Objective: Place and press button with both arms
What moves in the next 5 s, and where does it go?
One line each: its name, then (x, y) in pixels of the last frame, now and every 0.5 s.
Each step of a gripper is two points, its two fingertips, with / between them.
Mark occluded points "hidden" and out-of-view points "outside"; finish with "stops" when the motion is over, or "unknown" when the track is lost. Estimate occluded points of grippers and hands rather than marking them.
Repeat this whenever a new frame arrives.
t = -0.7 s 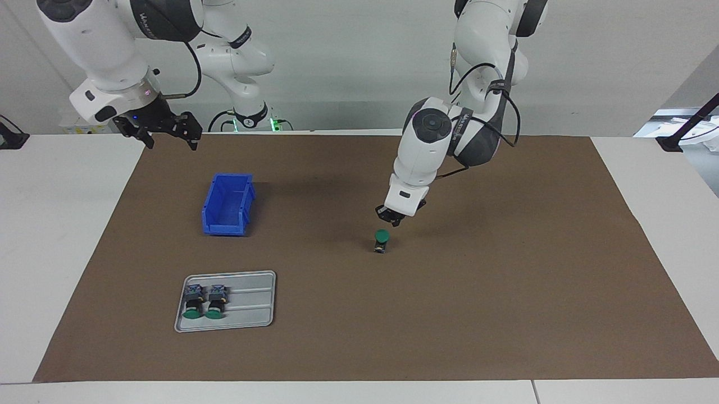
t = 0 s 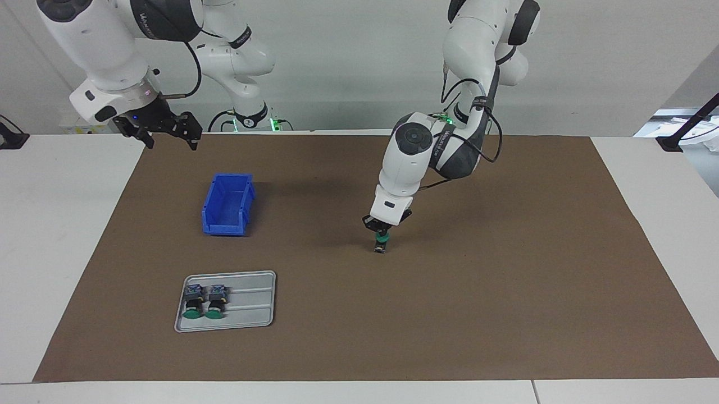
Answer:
robot's left gripper: (382, 234)/(382, 234) (381, 237)/(382, 237) (380, 236)/(381, 236) (393, 233)/(407, 228) (439, 212)/(468, 200) (505, 177)/(538, 170) (541, 148)/(577, 144) (555, 133)/(591, 130) stops
robot's right gripper: (153, 145)/(193, 147) (153, 145)/(193, 147) (153, 145)/(193, 147) (153, 145)/(193, 147) (153, 145)/(193, 147) (161, 147)/(201, 146) (254, 166)/(293, 167) (346, 209)/(380, 218) (363, 228)/(394, 238) (366, 233)/(395, 242) (369, 237)/(391, 243)

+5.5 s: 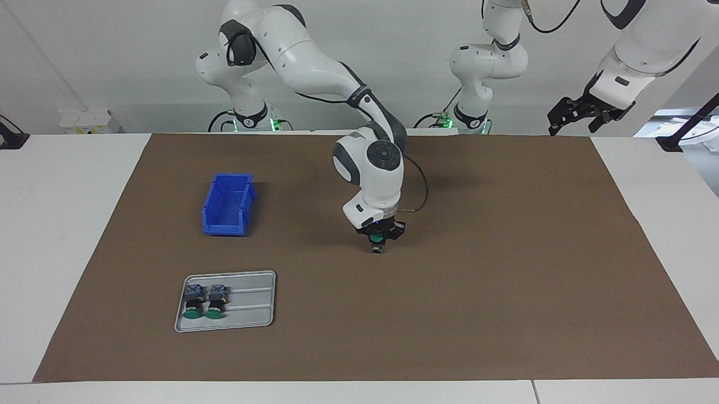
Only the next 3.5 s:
green push button: (377, 241) (301, 213) (240, 192) (233, 200) (225, 208) (225, 212) (226, 215) (228, 218)
robot's right gripper: (371, 240)/(383, 242) (304, 222)/(317, 221) (222, 192)/(235, 190) (213, 203)/(225, 200) (220, 211)/(231, 208) (220, 211)/(232, 209) (210, 207)/(231, 203) (176, 170)/(215, 163)

